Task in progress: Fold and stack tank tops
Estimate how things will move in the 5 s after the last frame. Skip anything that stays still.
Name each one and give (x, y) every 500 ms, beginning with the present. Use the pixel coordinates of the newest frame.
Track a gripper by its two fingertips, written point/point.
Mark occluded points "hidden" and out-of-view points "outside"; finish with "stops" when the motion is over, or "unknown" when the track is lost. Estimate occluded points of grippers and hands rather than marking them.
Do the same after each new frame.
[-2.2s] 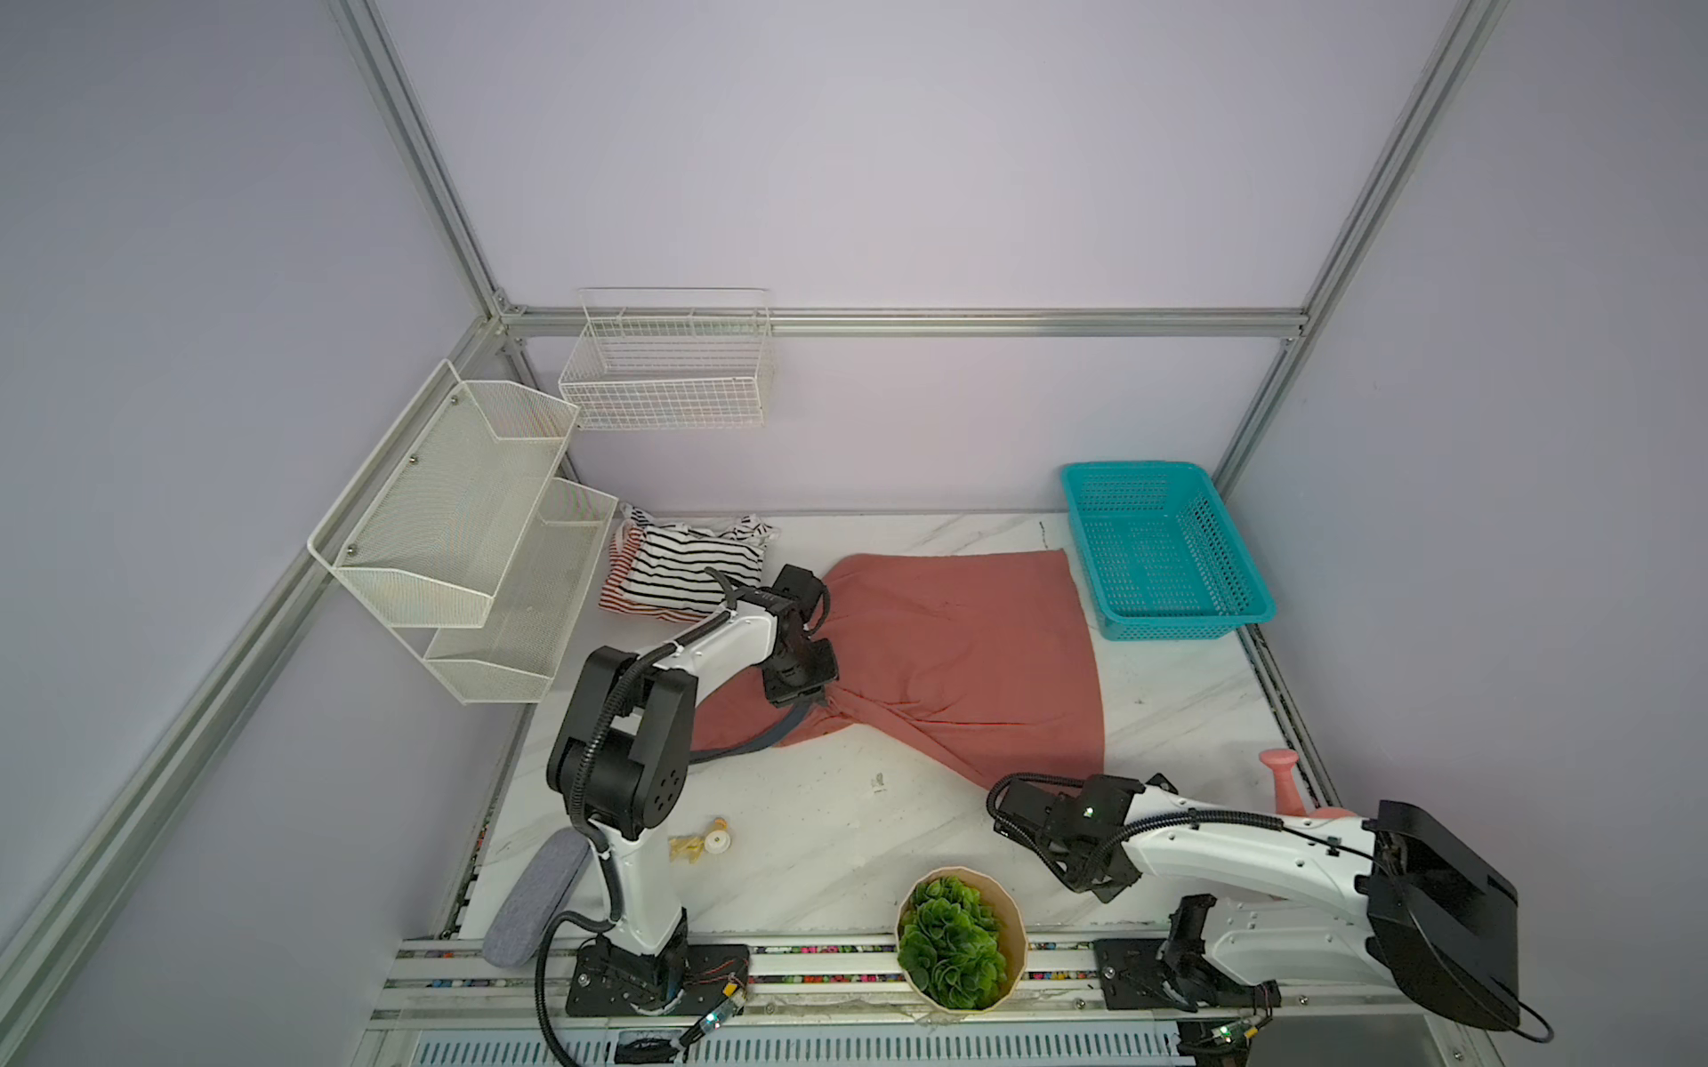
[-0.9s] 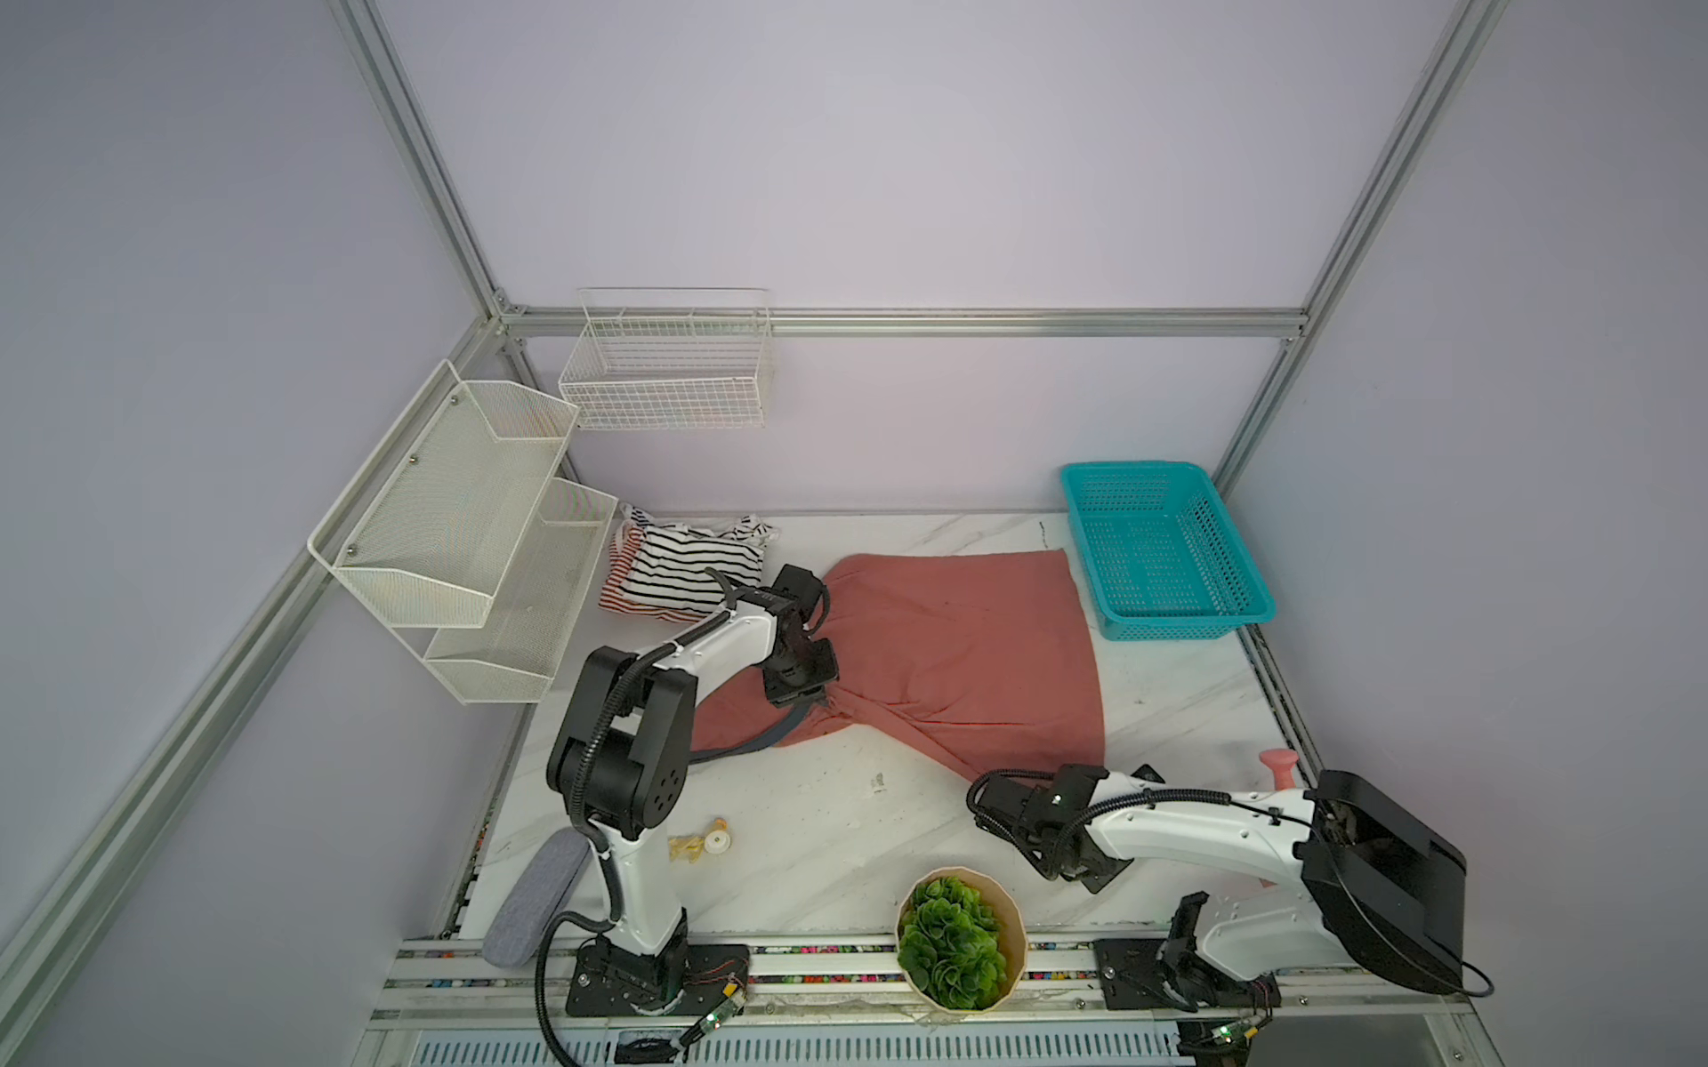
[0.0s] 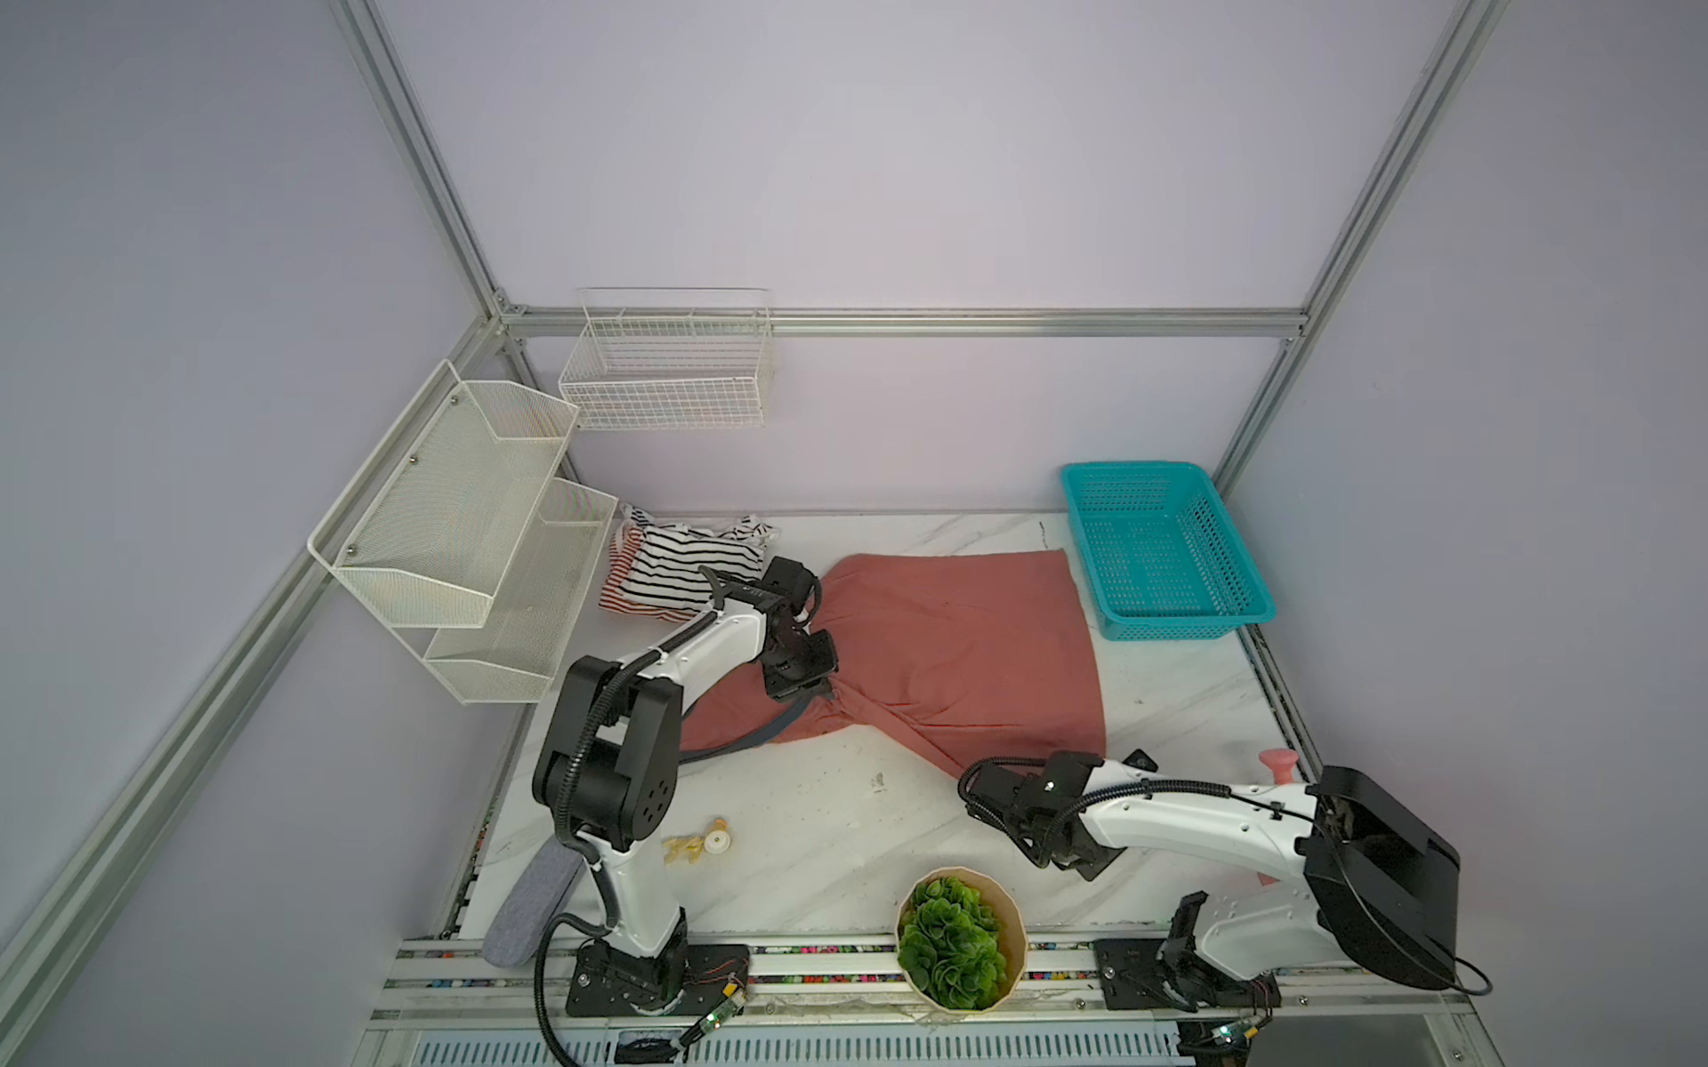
left gripper: (819, 686)/(827, 680) (814, 672)/(822, 666) (805, 667)/(813, 662) (804, 667)/(812, 662) (810, 672)/(818, 667) (816, 707)/(824, 702) (814, 752)/(822, 749) (817, 720)/(825, 717) (825, 694)/(833, 691) (825, 684)/(833, 681) (806, 672)/(838, 670)
right gripper: (966, 800)/(974, 787) (951, 784)/(956, 775) (951, 796)/(956, 785) (960, 804)/(965, 794) (974, 786)/(979, 775) (1019, 747)/(1026, 738) (1074, 701)/(1082, 695) (1073, 679)/(1081, 674) (1066, 668)/(1074, 663) (1061, 661)/(1069, 656) (1059, 640)/(1078, 656)

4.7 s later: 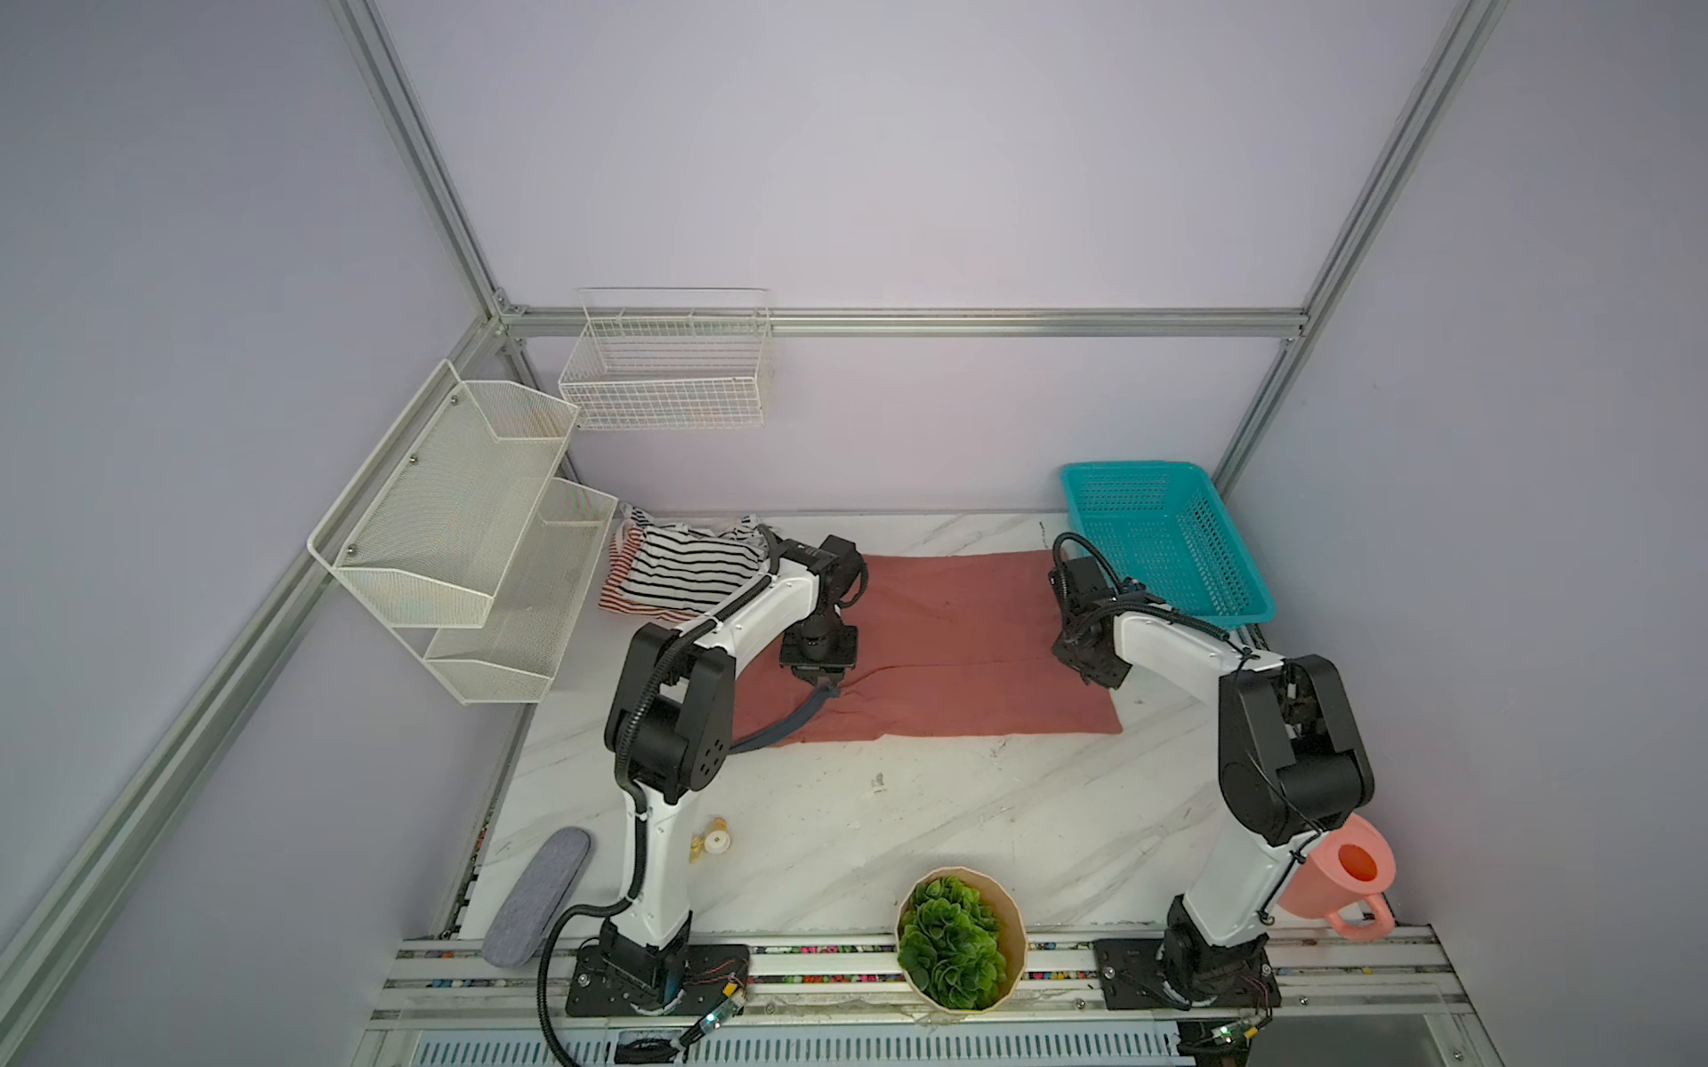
red tank top with grey trim: (923, 651) (923, 651) (923, 651) (923, 652) (922, 657) (917, 678) (913, 696) stops
left gripper: (825, 680)/(833, 678) (800, 656)/(832, 654) (803, 654)/(835, 651) (824, 697)/(852, 694) (827, 725)/(848, 722) (825, 752)/(846, 750) (825, 779)/(846, 776) (813, 677)/(841, 673) (807, 610)/(837, 602) (815, 602)/(841, 591) (826, 604)/(847, 592)
right gripper: (1059, 659)/(1067, 654) (1062, 641)/(1081, 658) (1046, 656)/(1068, 673) (1012, 681)/(1036, 696) (1005, 699)/(1026, 712) (1013, 725)/(1034, 739) (1011, 744)/(1033, 758) (983, 678)/(1008, 691) (982, 622)/(1009, 636) (1006, 598)/(1033, 614) (1008, 601)/(1035, 615)

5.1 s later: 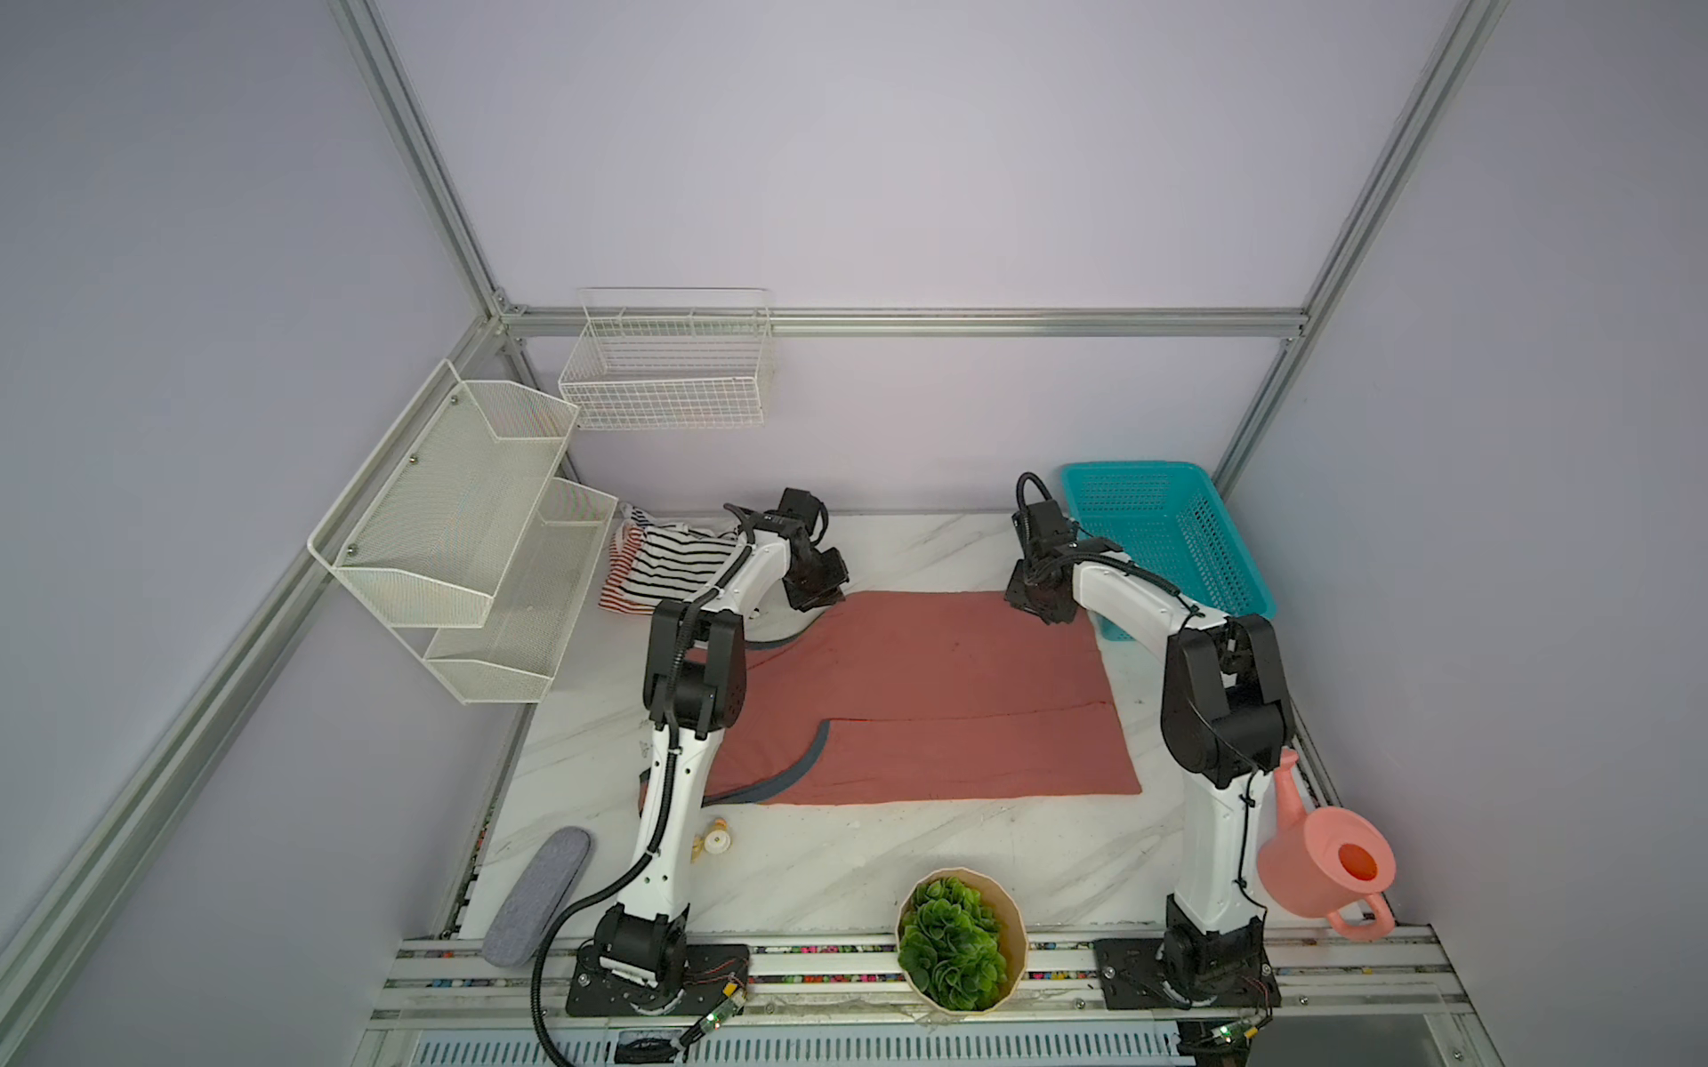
left gripper: (827, 603)/(846, 592) (843, 584)/(851, 579) (870, 592)/(878, 587) stops
right gripper: (1009, 603)/(1035, 616) (1017, 603)/(1043, 619) (1025, 595)/(1046, 608) (1048, 600)/(1067, 611) (1057, 595)/(1076, 609) (1057, 582)/(1076, 597) (1038, 596)/(1056, 610) (1035, 594)/(1051, 607) (1040, 596)/(1055, 607) (1047, 601)/(1059, 609) (1054, 609)/(1065, 615)

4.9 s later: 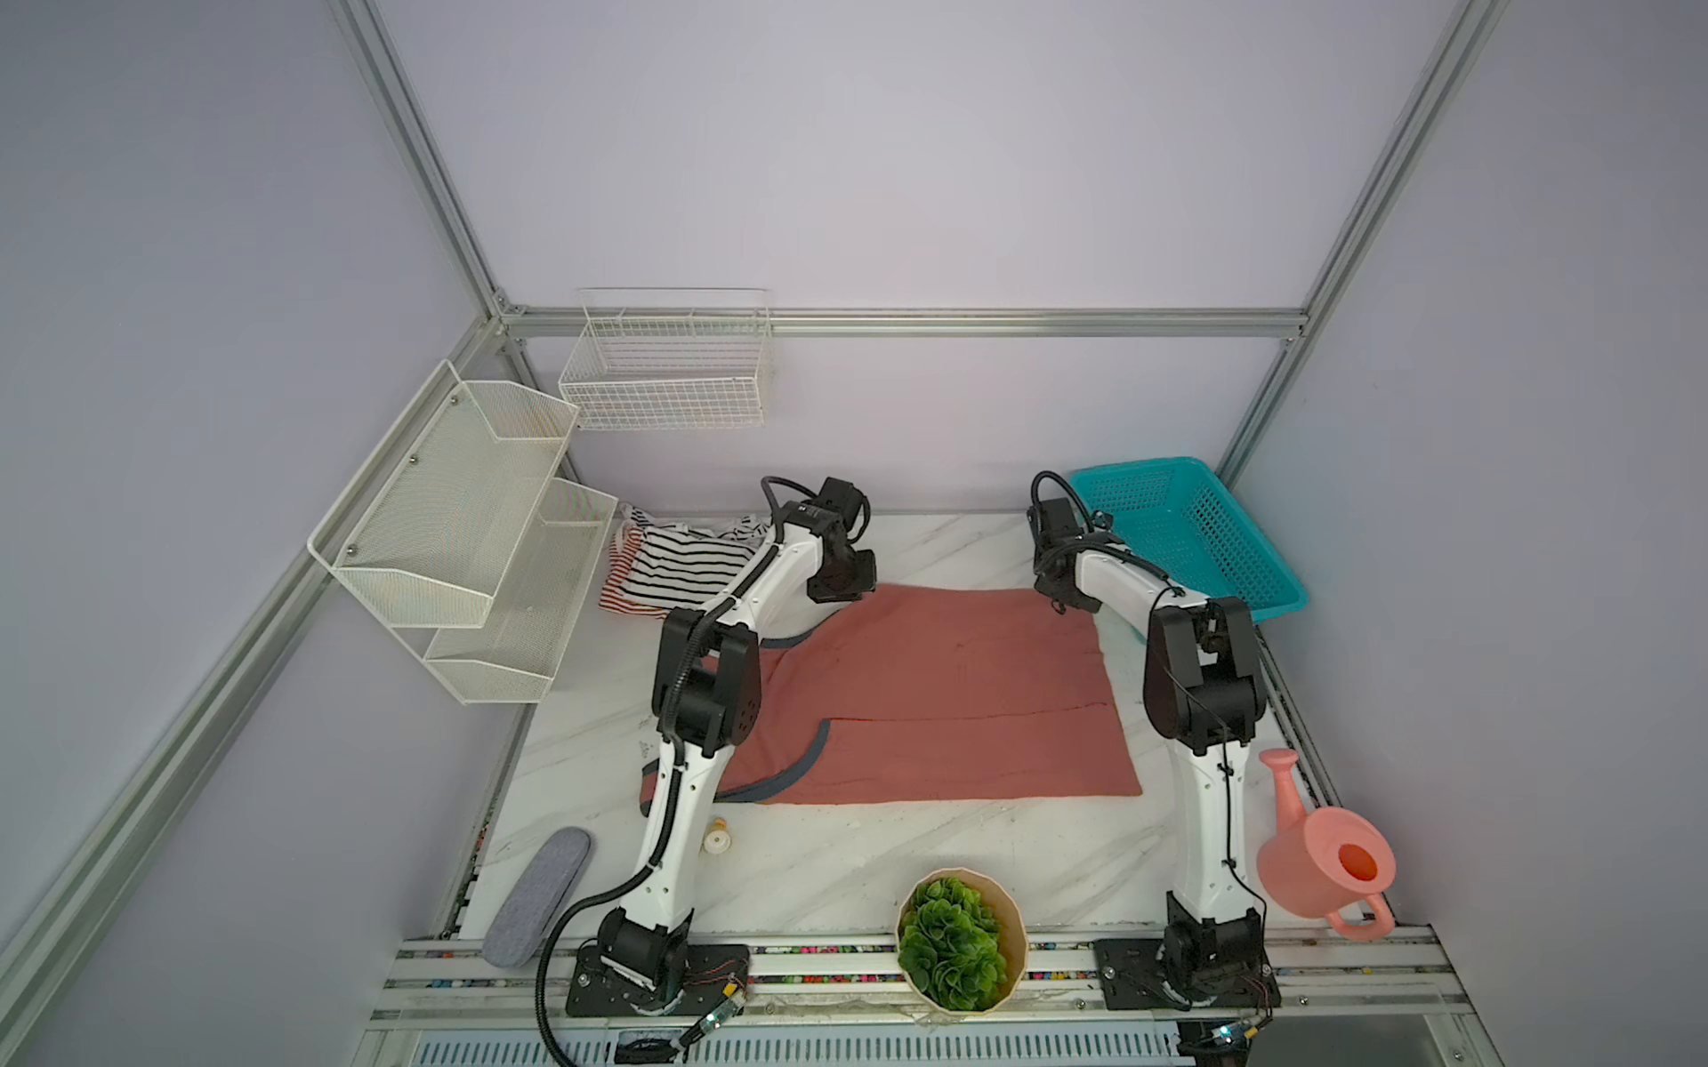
left gripper: (867, 592)/(875, 587) (865, 606)/(873, 600) (857, 638)/(865, 632) (858, 656)/(866, 652) (859, 674)/(867, 671) (859, 690)/(867, 687) (850, 697)/(865, 695) (840, 691)/(867, 688) (846, 679)/(875, 676) (834, 698)/(861, 695) (819, 711)/(845, 709)
right gripper: (1051, 606)/(1062, 611) (1065, 624)/(1076, 630) (1065, 659)/(1076, 664) (1066, 666)/(1077, 671) (1067, 673)/(1077, 679) (1060, 680)/(1075, 687) (1047, 685)/(1069, 696) stops

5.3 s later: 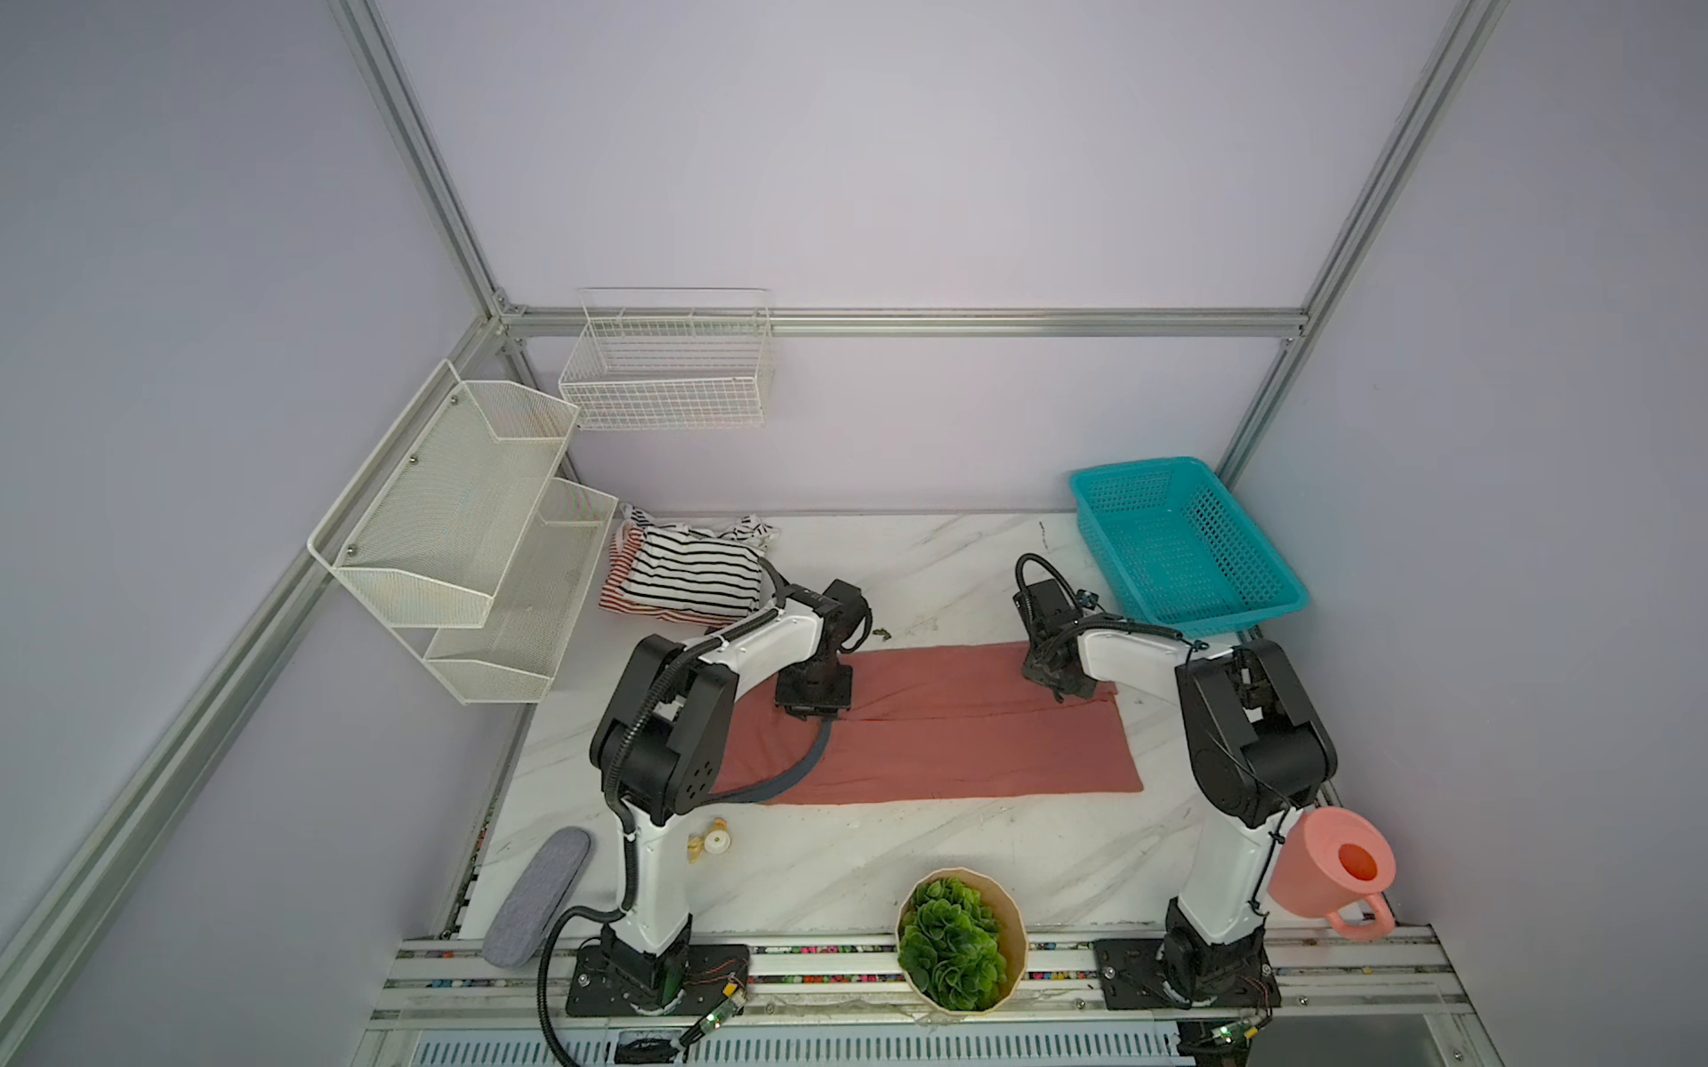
red tank top with grey trim: (910, 723) (910, 723) (910, 721) (915, 707) (963, 694) (987, 683) (958, 691) (934, 702) stops
left gripper: (809, 718)/(835, 715) (809, 683)/(838, 680) (818, 696)/(840, 694) (827, 683)/(849, 680) (875, 632)/(894, 627) (902, 606)/(921, 598) (905, 581)/(922, 571) (905, 550)/(922, 534) (865, 594)/(888, 582) (837, 634)/(862, 626) (840, 632)/(864, 625)
right gripper: (1038, 686)/(1062, 699) (1043, 672)/(1067, 686) (997, 670)/(1021, 681) (987, 656)/(1011, 667) (1033, 664)/(1054, 675) (1028, 680)/(1049, 691) (985, 700)/(1006, 710) (957, 690)/(979, 699) (942, 658)/(966, 667) (936, 644)/(960, 652) (939, 644)/(963, 653)

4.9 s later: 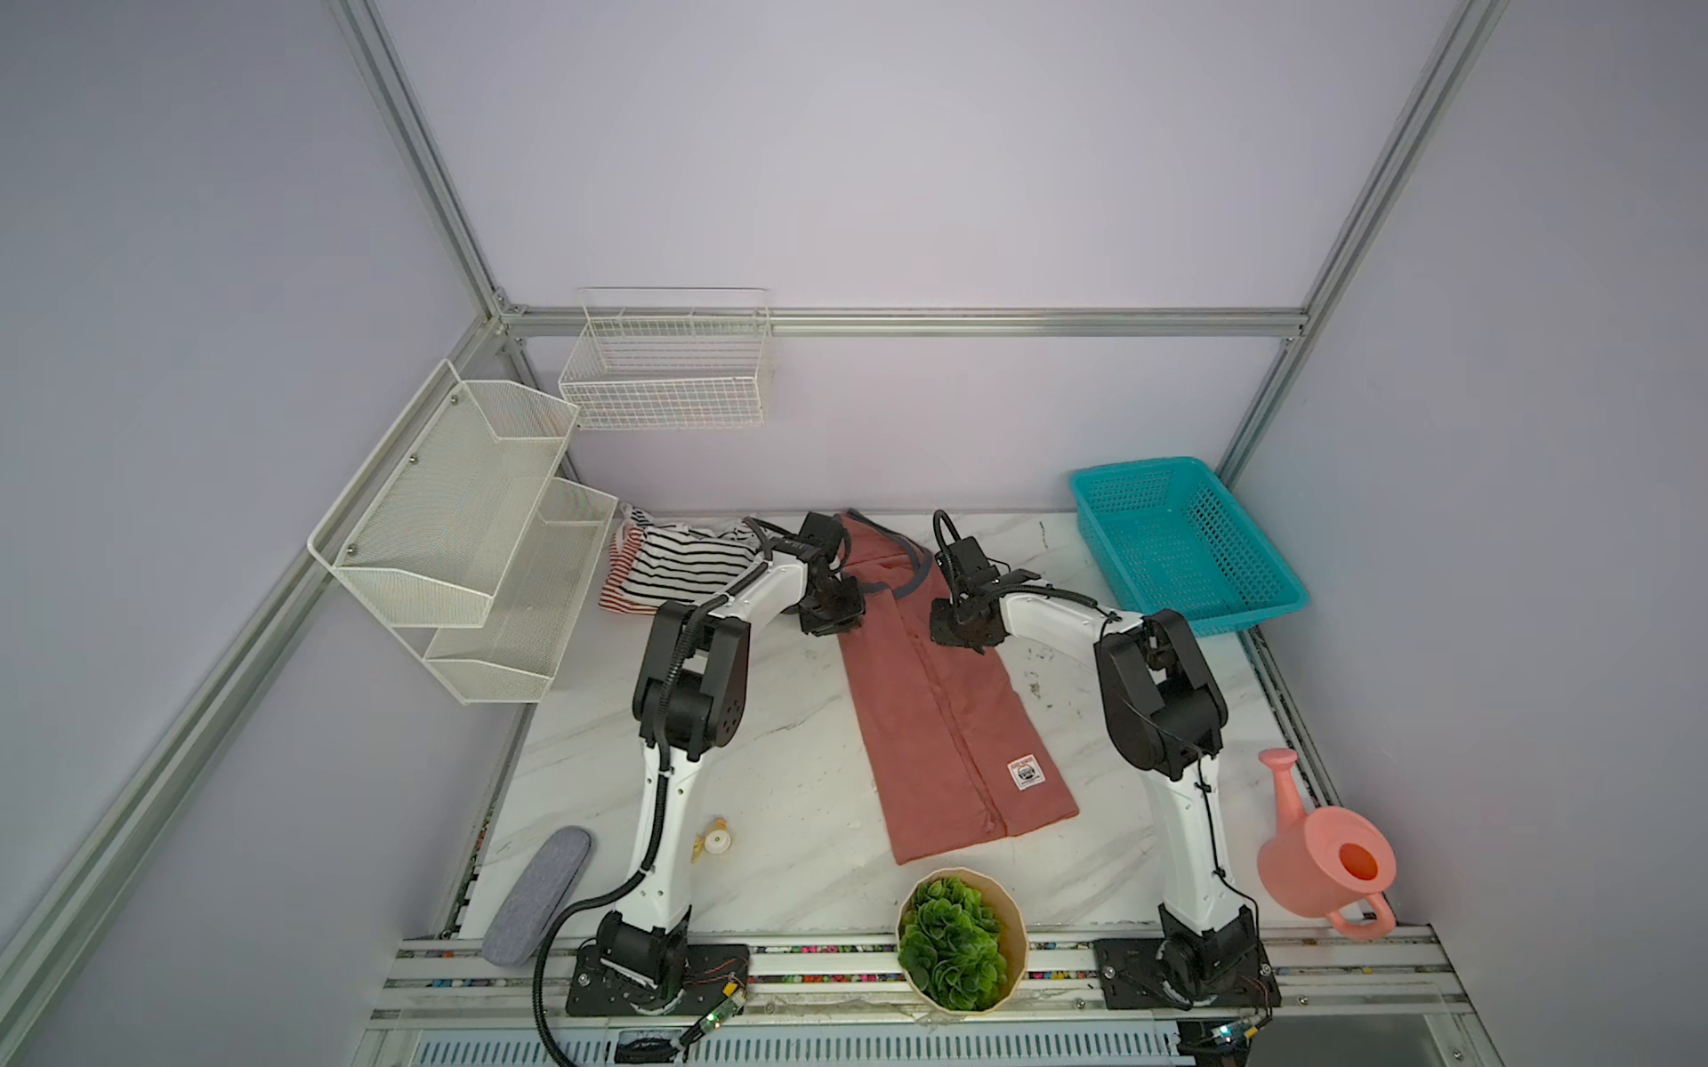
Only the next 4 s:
left gripper: (835, 632)/(859, 624) (859, 632)/(881, 630) (838, 656)/(862, 654) (831, 578)/(851, 567) (835, 567)/(854, 551) (837, 562)/(855, 546) (844, 538)/(859, 522) (850, 531)/(870, 507) (859, 668)/(885, 658)
right gripper: (934, 638)/(958, 646) (961, 672)/(985, 683) (953, 664)/(977, 672) (946, 649)/(970, 659) (946, 655)/(970, 664) (947, 659)/(971, 670) (950, 663)/(973, 671) (961, 680)/(985, 692) (976, 747)/(998, 762)

